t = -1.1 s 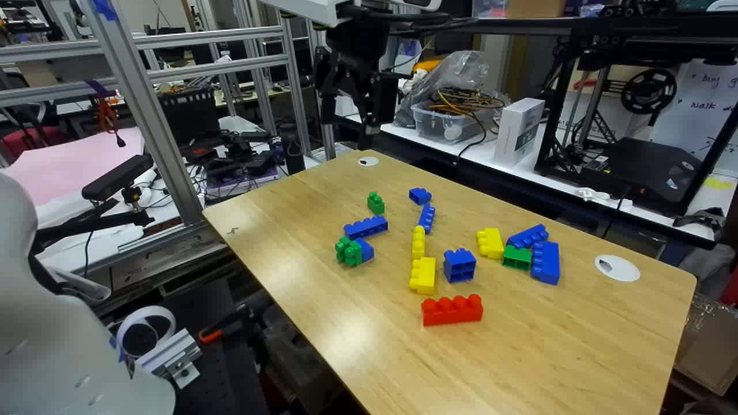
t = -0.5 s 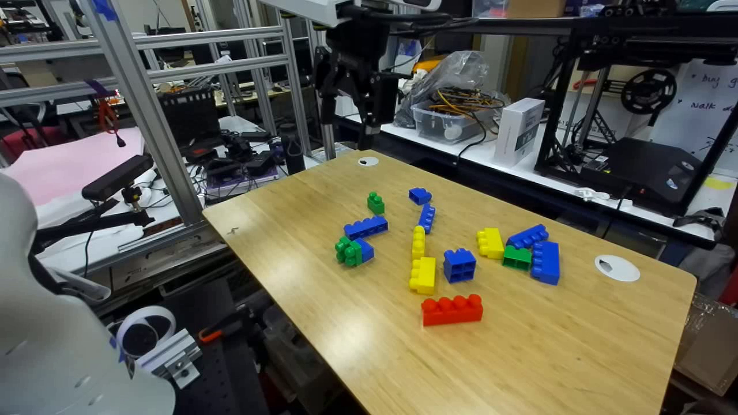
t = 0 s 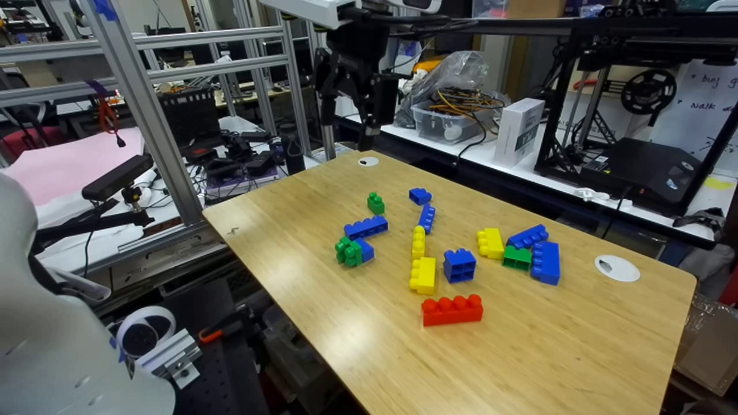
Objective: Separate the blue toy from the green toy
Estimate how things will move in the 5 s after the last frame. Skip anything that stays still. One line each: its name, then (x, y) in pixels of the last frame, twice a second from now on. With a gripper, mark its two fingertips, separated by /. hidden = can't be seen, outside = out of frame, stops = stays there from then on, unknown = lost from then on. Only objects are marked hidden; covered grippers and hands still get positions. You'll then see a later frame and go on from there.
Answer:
gripper: (367, 149)/(330, 127) (386, 174)/(344, 153) (405, 200)/(361, 192) (402, 203)/(360, 202) (402, 209)/(360, 207) (404, 235)/(368, 240) (384, 238)/(353, 248) (369, 243)/(341, 255) (371, 240)/(345, 254) (367, 244)/(341, 258) (365, 247)/(347, 257)

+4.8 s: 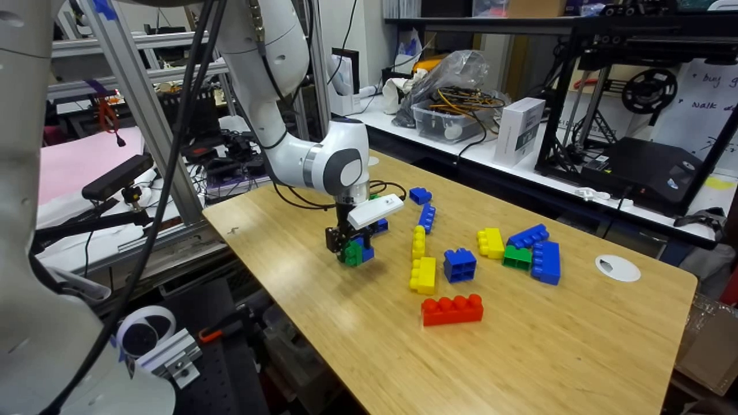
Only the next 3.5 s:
small green block: (344, 249) (343, 252) (337, 253) (332, 255) (326, 256) (322, 266) (321, 277) (321, 277)
green block joined to blue block: (359, 252) (362, 249) (357, 250) (351, 250) (341, 248) (341, 247) (353, 242) (367, 232)
gripper: (366, 247)/(342, 259) (363, 247)/(351, 254) (359, 246)/(348, 252) (356, 252)/(346, 258) (346, 251)/(336, 255) (345, 254)/(335, 255) (351, 249)/(340, 248) (369, 235)/(357, 235)

